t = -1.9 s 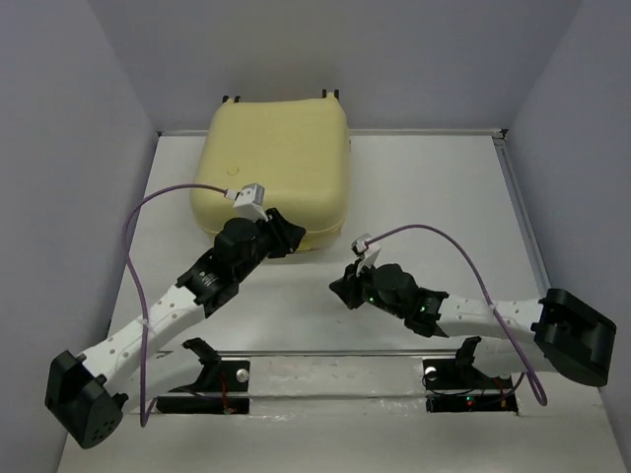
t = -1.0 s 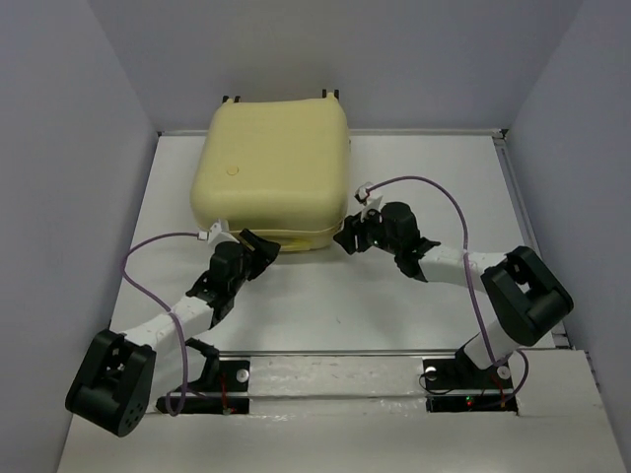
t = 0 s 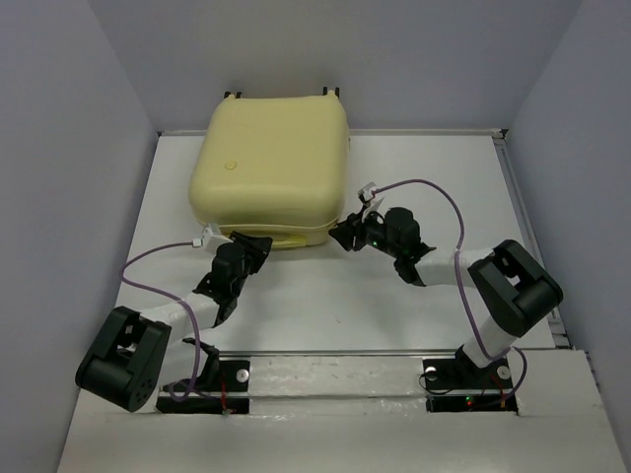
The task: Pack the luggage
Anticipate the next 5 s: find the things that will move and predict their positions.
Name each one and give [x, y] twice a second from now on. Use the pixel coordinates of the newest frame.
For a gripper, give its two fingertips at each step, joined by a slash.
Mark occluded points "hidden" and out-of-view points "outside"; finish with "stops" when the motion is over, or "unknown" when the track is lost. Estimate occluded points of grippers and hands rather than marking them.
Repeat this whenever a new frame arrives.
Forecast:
robot's left gripper: [264, 245]/[269, 238] [261, 247]/[266, 240] [258, 247]/[263, 240] [258, 248]/[263, 242] [256, 249]/[261, 243] [264, 246]/[264, 246] [277, 246]/[277, 246] [280, 243]/[296, 234] [275, 262]/[289, 253] [275, 265]/[292, 252] [280, 253]/[295, 239]
robot's right gripper: [329, 230]/[337, 224] [328, 229]/[337, 222] [325, 229]/[330, 225] [324, 231]/[329, 226] [325, 231]/[325, 231] [344, 223]/[344, 223] [351, 224]/[351, 224] [356, 229]/[357, 229] [349, 236]/[359, 230] [344, 227]/[352, 220] [347, 226]/[347, 226]

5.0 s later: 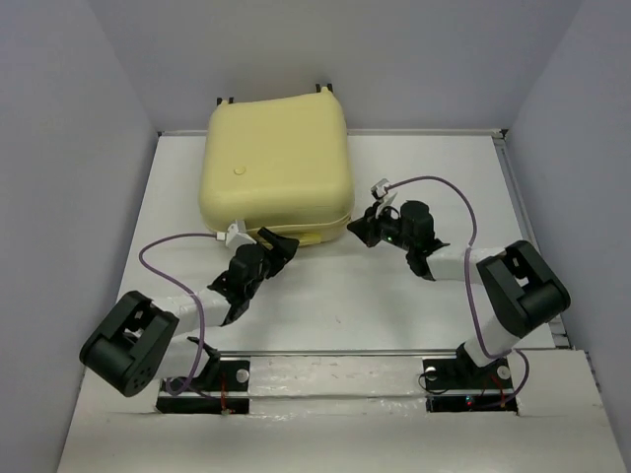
robot's left gripper: [280, 253]/[295, 239] [290, 238]/[290, 237] [306, 240]/[306, 240] [279, 249]/[288, 239] [246, 255]/[256, 240] [259, 240]/[263, 233] [262, 240]/[263, 235] [267, 248]/[269, 243] [270, 251]/[273, 246] stops
robot's right gripper: [347, 226]/[347, 226] [348, 226]/[348, 226] [314, 247]/[314, 247] [335, 272]/[335, 272] [307, 261]/[321, 251] [307, 242]/[318, 237] [324, 231]/[340, 226] [318, 244]/[329, 237] [323, 245]/[335, 237] [326, 242]/[331, 239] [321, 244]/[331, 239]

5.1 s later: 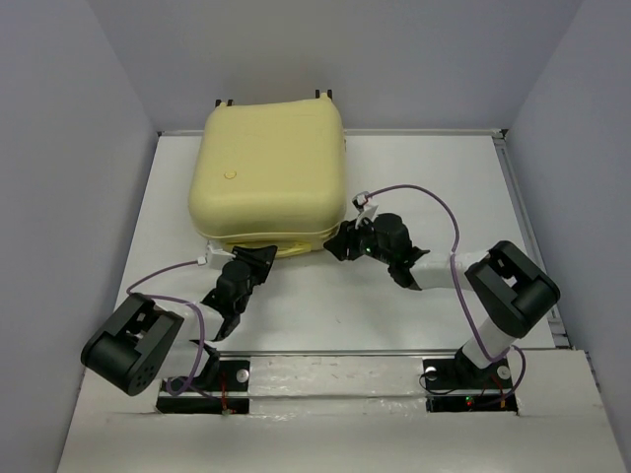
pale yellow hard-shell suitcase: [270, 178] [271, 179] [272, 180] [271, 178] [275, 175] [283, 175] [291, 175] [299, 177] [307, 176] [317, 173] [321, 177]
robot's left gripper: [272, 252]/[275, 246] [275, 253]/[278, 247] [277, 255]/[280, 249] [275, 253]/[278, 247] [278, 247]/[283, 240] [290, 244]/[296, 237] [294, 250]/[300, 243] [310, 252]/[316, 246] [312, 253]/[318, 247] [321, 249]/[327, 243] [320, 255]/[332, 247]
robot's right gripper: [322, 244]/[329, 240] [327, 240]/[327, 240] [338, 239]/[338, 239] [336, 238]/[336, 238] [301, 264]/[301, 264] [300, 268]/[300, 268] [335, 245]/[347, 242] [342, 241]/[348, 240] [353, 237]/[354, 237] [339, 248]/[339, 248] [323, 280]/[323, 280]

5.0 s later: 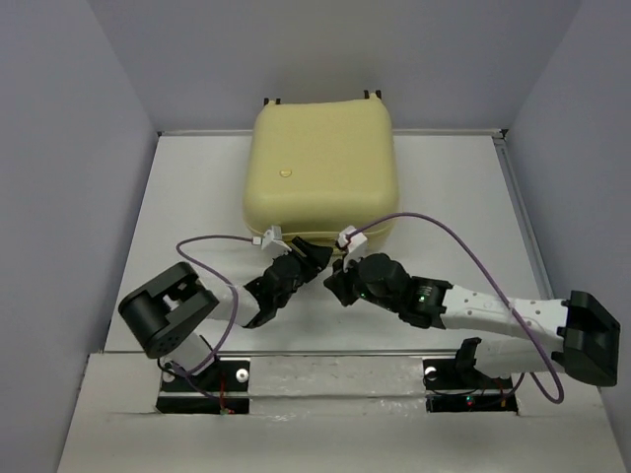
pale yellow hard-shell suitcase: [321, 177] [320, 178] [320, 178] [323, 179] [322, 202] [311, 208] [311, 208] [310, 208] [308, 207] [306, 206] [304, 214]
robot's left gripper: [320, 255]/[332, 247] [258, 199]/[282, 187] [213, 187]/[228, 165] [238, 217]/[249, 196] [250, 268]/[265, 249] [196, 151]/[219, 130] [207, 165]/[223, 142] [228, 168]/[239, 145] [238, 159]/[239, 141] [230, 115]/[228, 96] [221, 139]/[221, 122]
robot's right gripper: [323, 280]/[323, 280] [385, 206]/[404, 206] [395, 180]/[412, 185] [390, 175]/[406, 180] [388, 169]/[405, 172] [375, 173]/[396, 176] [379, 167]/[401, 167] [380, 172]/[402, 170] [381, 178]/[403, 175] [381, 196]/[400, 191] [378, 221]/[399, 212]

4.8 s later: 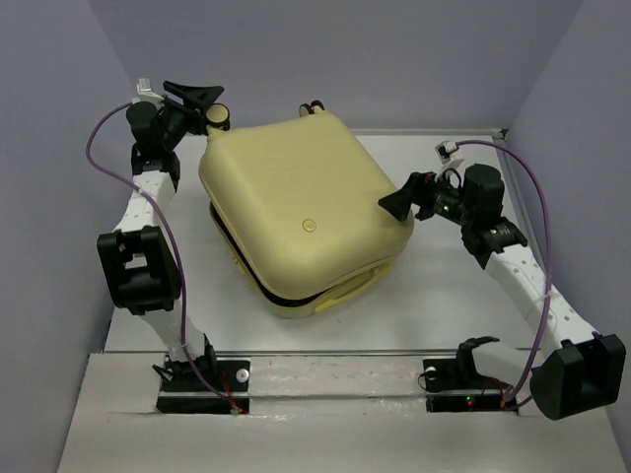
pale yellow hard-shell suitcase: [304, 210] [304, 219] [304, 222] [304, 222] [297, 201] [293, 190] [293, 189] [293, 189] [292, 188] [292, 186] [297, 182]
robot's left gripper: [223, 105]/[222, 87] [216, 161]/[217, 149] [201, 158]/[209, 133] [173, 173]/[187, 156] [207, 249]/[221, 235] [247, 256]/[261, 250] [258, 262]/[273, 258] [260, 261]/[275, 256] [259, 260]/[274, 255] [263, 253]/[277, 248] [275, 245]/[288, 240]
robot's right gripper: [378, 202]/[399, 196] [381, 233]/[402, 224] [374, 258]/[375, 257] [350, 291]/[350, 291] [345, 257]/[345, 257] [369, 241]/[373, 239] [371, 238]/[377, 235] [361, 230]/[369, 223] [362, 225]/[363, 224] [355, 230]/[355, 230] [305, 278]/[305, 278]

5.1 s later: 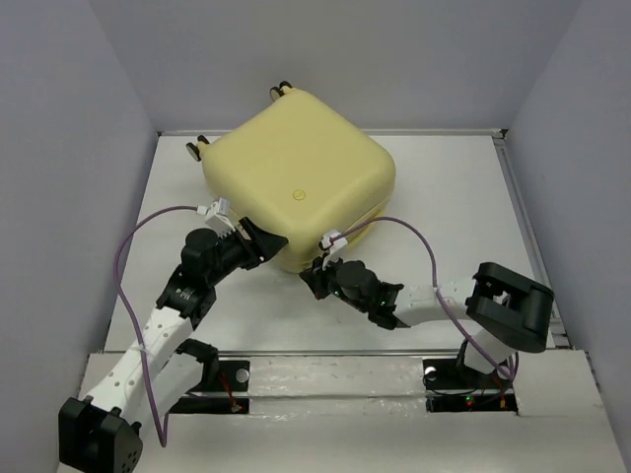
pale yellow hard-shell suitcase: [298, 181] [300, 194] [301, 207] [302, 210] [302, 210] [303, 202] [304, 195] stops
robot's left gripper: [274, 245]/[288, 239] [266, 195]/[285, 188] [263, 174]/[285, 165] [197, 174]/[215, 154] [211, 154]/[225, 133] [221, 145]/[229, 128] [203, 180]/[210, 161] [202, 200]/[209, 181] [203, 209]/[212, 189] [187, 210]/[203, 186] [239, 215]/[243, 214]
robot's right gripper: [297, 278]/[297, 278] [281, 273]/[281, 273] [299, 333]/[312, 314] [335, 320]/[353, 312] [333, 310]/[357, 304] [347, 282]/[351, 282] [377, 228]/[392, 232] [361, 273]/[364, 271] [360, 270]/[370, 264] [362, 271]/[377, 262] [359, 269]/[366, 264]

